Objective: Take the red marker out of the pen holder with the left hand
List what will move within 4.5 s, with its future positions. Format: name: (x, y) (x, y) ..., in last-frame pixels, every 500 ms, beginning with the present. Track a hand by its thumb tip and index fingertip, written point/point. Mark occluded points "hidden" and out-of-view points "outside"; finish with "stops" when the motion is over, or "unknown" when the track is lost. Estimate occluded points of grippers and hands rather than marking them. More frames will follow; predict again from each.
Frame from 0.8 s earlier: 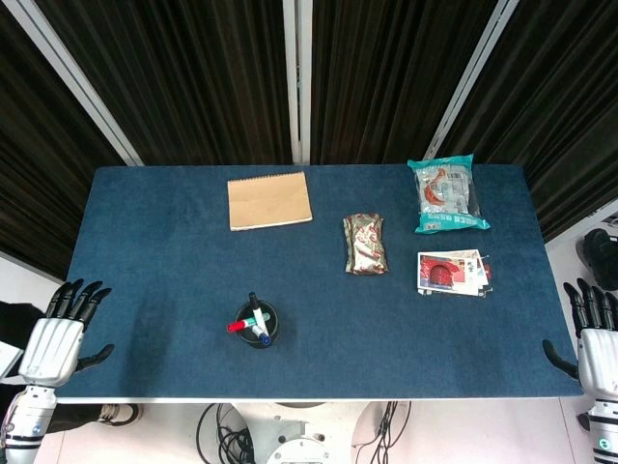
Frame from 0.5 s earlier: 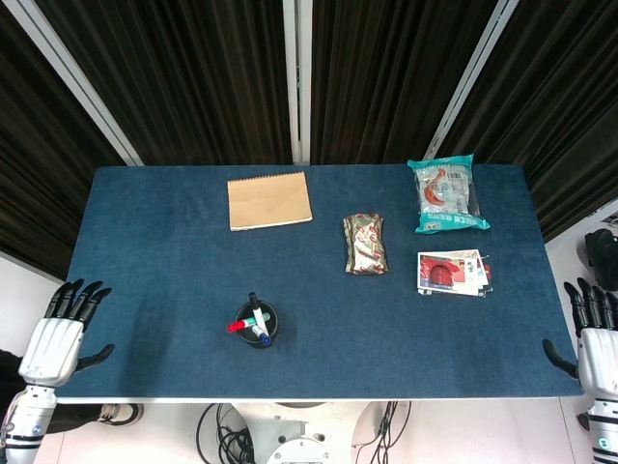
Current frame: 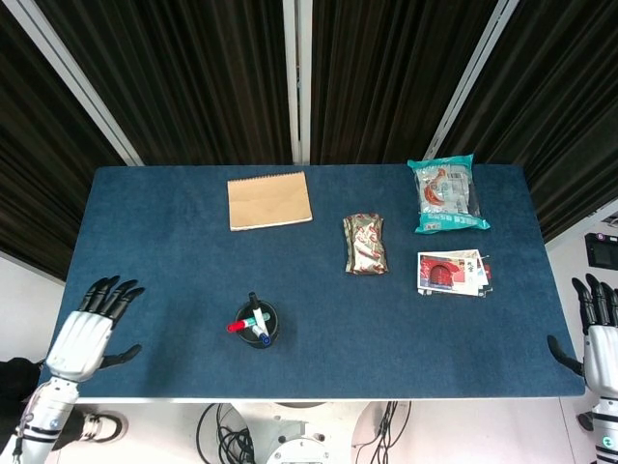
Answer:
red-capped marker: (248, 322) (248, 322) (248, 322) (248, 322) (248, 322) (248, 322) (249, 322) (245, 318) (202, 285) (204, 291)
left robot hand: (140, 346)/(144, 289) (202, 359)/(219, 309) (226, 347)/(237, 312) (230, 334)/(236, 311) (231, 334)/(234, 315) (231, 333)/(235, 315) (233, 333)/(236, 316) (228, 329)/(230, 314) (182, 301)/(181, 289) (190, 301)/(189, 289)

